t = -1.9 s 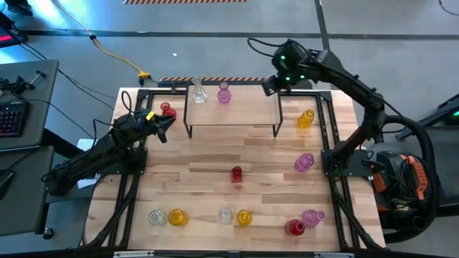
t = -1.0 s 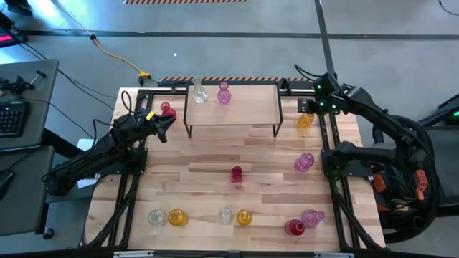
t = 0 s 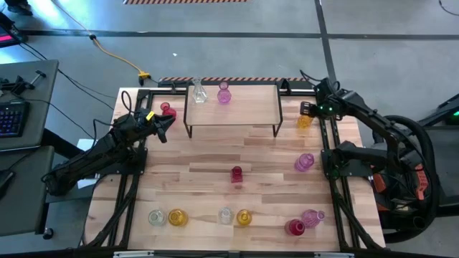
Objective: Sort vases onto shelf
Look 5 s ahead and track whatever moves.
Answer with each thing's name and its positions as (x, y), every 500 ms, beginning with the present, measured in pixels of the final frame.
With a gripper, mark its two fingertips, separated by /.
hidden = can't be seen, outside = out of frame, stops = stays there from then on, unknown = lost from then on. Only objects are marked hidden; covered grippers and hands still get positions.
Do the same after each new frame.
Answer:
amber ribbed glass vase: (306, 119) (304, 119) (302, 118) (305, 111) (308, 101) (293, 93) (274, 86) (259, 83) (251, 88) (248, 91) (246, 92)
robot's right gripper: (309, 114)/(314, 115) (309, 116)/(313, 117) (309, 117)/(309, 117) (310, 115)/(311, 116) (316, 99)/(317, 99) (309, 82)/(310, 82) (287, 73)/(288, 73) (265, 78)/(266, 77) (259, 81)/(259, 80) (254, 85)/(254, 85) (253, 86)/(253, 85)

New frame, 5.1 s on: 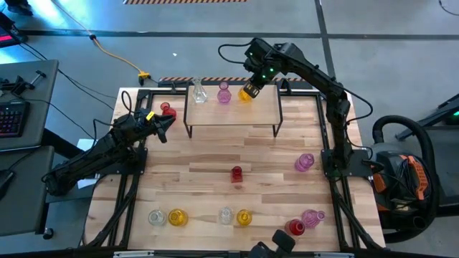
robot's right gripper: (253, 86)/(254, 85) (251, 86)/(252, 84) (249, 85)/(250, 84) (249, 85)/(250, 83) (249, 82)/(252, 79) (258, 83)/(260, 80) (278, 94)/(279, 91) (292, 112)/(294, 110) (295, 122)/(295, 119) (288, 133)/(288, 130) (262, 147)/(262, 145)

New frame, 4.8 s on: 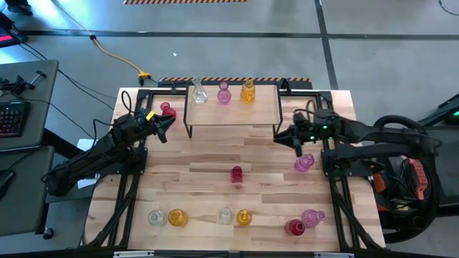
red square glass vase: (237, 175) (237, 175) (237, 175) (237, 175) (237, 175) (237, 175) (237, 175) (240, 174) (246, 165) (258, 142) (268, 111)
robot's right gripper: (272, 141)/(272, 138) (253, 155)/(254, 152) (243, 165)/(245, 163) (238, 170)/(241, 168) (239, 170)/(244, 166) (236, 171)/(241, 168) (238, 171)/(241, 170) (240, 170)/(240, 170) (248, 161)/(248, 161) (264, 137)/(264, 137) (275, 102)/(275, 102)

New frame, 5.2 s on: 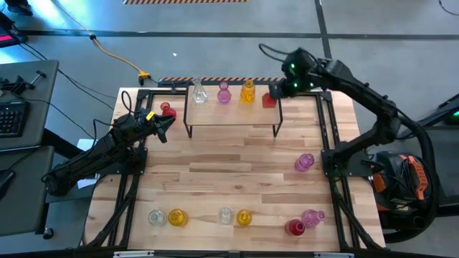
robot's right gripper: (275, 93)/(275, 93) (273, 86)/(273, 86) (273, 86)/(273, 86) (272, 86)/(272, 86) (272, 85)/(274, 85) (271, 84)/(273, 84) (271, 83)/(272, 83) (271, 83)/(272, 83) (273, 82)/(274, 82) (279, 82)/(280, 81) (286, 91)/(287, 89)

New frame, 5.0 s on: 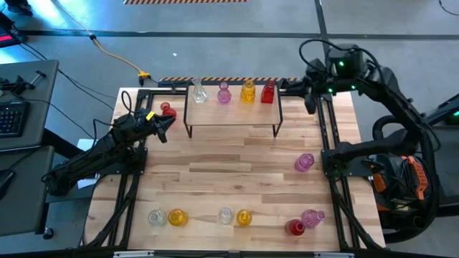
robot's left gripper: (174, 116)/(176, 118) (174, 116)/(176, 118) (174, 116)/(176, 118) (174, 116)/(176, 118) (174, 116)/(176, 118) (174, 116)/(176, 118) (174, 116)/(176, 119) (171, 112)/(173, 115) (164, 114)/(166, 117) (152, 145)/(154, 148) (151, 152)/(153, 155)
robot's right gripper: (286, 91)/(287, 89) (293, 116)/(293, 114) (292, 126)/(292, 125) (290, 132)/(290, 130) stops

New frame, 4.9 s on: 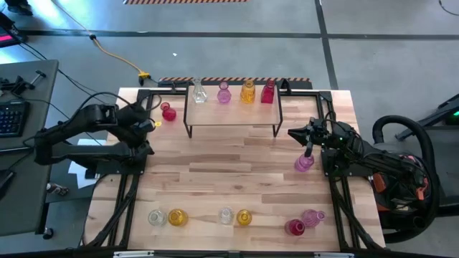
robot's left gripper: (152, 151)/(153, 153) (151, 166)/(152, 169) (157, 181)/(157, 186) (153, 201)/(152, 205) (155, 202)/(155, 210) (158, 204)/(157, 212) (155, 206)/(154, 215) (156, 208)/(155, 217) (155, 209)/(155, 213) (154, 210)/(154, 211) (152, 209)/(152, 210)

